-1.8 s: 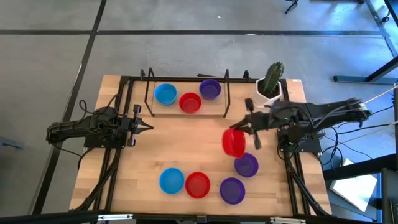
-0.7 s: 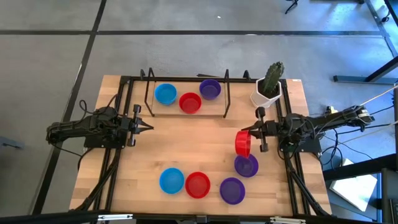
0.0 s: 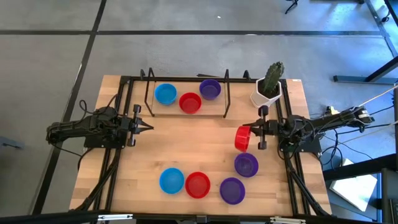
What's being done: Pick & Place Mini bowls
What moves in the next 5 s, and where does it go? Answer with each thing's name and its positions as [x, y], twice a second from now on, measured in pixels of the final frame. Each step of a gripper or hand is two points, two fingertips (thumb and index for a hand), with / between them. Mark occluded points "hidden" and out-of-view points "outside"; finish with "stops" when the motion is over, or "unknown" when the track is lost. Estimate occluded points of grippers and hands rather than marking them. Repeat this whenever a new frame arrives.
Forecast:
red mini bowl: [243, 138] [239, 136] [200, 116] [193, 102] [190, 99] [190, 102] stops
robot's right gripper: [245, 126]/[245, 125] [239, 125]/[239, 125] [202, 100]/[202, 100] [191, 82]/[192, 82] [191, 88]/[191, 88] [191, 90]/[191, 89] [190, 91]/[191, 87] [189, 79]/[191, 75] [190, 89]/[190, 88] [174, 95]/[174, 95] [209, 120]/[209, 120]

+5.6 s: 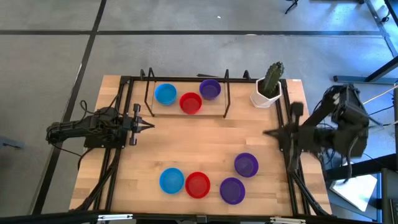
purple mini bowl: [246, 165] [246, 165] [246, 165] [246, 165] [246, 165] [246, 165] [246, 165] [247, 165] [248, 165] [244, 159] [241, 151]
robot's right gripper: [263, 131]/[263, 131] [264, 131]/[264, 131] [247, 141]/[247, 141] [244, 142]/[244, 141] [242, 144]/[242, 143] [235, 153]/[234, 151] [241, 161]/[238, 152] [242, 163]/[240, 153] [241, 158]/[241, 157] [234, 149]/[234, 149] [239, 139]/[239, 138]

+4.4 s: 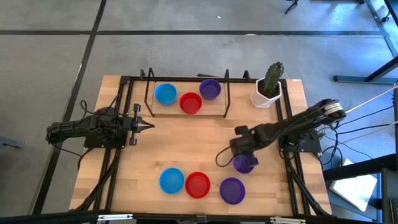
purple mini bowl: [244, 161] [240, 152] [243, 147] [225, 139] [209, 98] [208, 84] [212, 87] [212, 89] stops
human hand: outside outside outside outside outside [239, 223]/[241, 216] [238, 221]/[240, 209] [237, 219]/[239, 203] [234, 220]/[236, 203] [233, 221]/[235, 205] [233, 221]/[234, 206]
robot's right gripper: [237, 152]/[237, 151] [237, 141]/[237, 140] [242, 136]/[242, 136] [229, 124]/[229, 124] [205, 81]/[206, 80] [210, 69]/[210, 69] [214, 74]/[214, 74] [213, 77]/[213, 76] [213, 76]/[214, 71] [209, 65]/[210, 62] [213, 71]/[213, 71]

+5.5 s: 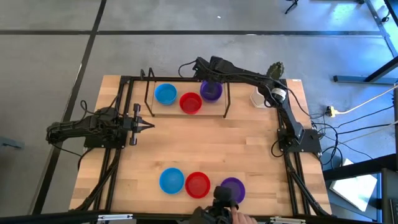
robot's left gripper: [155, 126]/[155, 126] [155, 126]/[155, 126] [155, 126]/[155, 126] [155, 126]/[155, 126] [155, 126]/[155, 126] [155, 127]/[154, 127] [154, 124]/[154, 124] [172, 126]/[172, 126] [172, 156]/[172, 157] [173, 171]/[172, 173] [173, 168]/[171, 176]
robot's right gripper: [212, 74]/[212, 74] [214, 74]/[214, 74] [196, 75]/[196, 75] [236, 87]/[236, 87] [269, 125]/[269, 125] [253, 132]/[253, 132] [251, 134]/[251, 133] stops

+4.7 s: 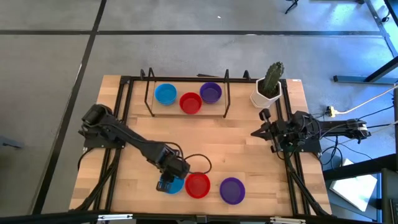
blue mini bowl: [172, 180] [172, 180] [172, 180] [166, 179] [164, 173] [165, 158] [160, 136] [157, 98] [169, 82] [166, 89] [167, 93]
robot's left gripper: [174, 174]/[172, 178] [174, 165]/[172, 174] [174, 164]/[172, 173] [173, 168]/[172, 170] [172, 165]/[172, 165] [167, 141]/[167, 141] [159, 125]/[159, 125] [150, 91]/[150, 91] [161, 70]/[161, 70] [160, 82]/[160, 82] [159, 86]/[159, 86]

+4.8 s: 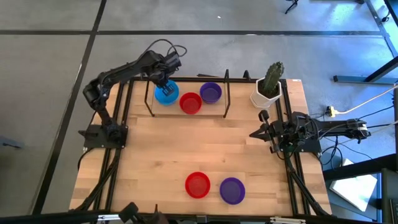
robot's left gripper: [160, 83]/[160, 84] [160, 88]/[161, 88] [162, 81]/[164, 86] [165, 77]/[166, 79] [165, 80]/[165, 80] [166, 81]/[166, 81] [172, 82]/[172, 82] [150, 114]/[150, 114] [152, 126]/[152, 126] [151, 136]/[151, 136] [154, 134]/[154, 134]

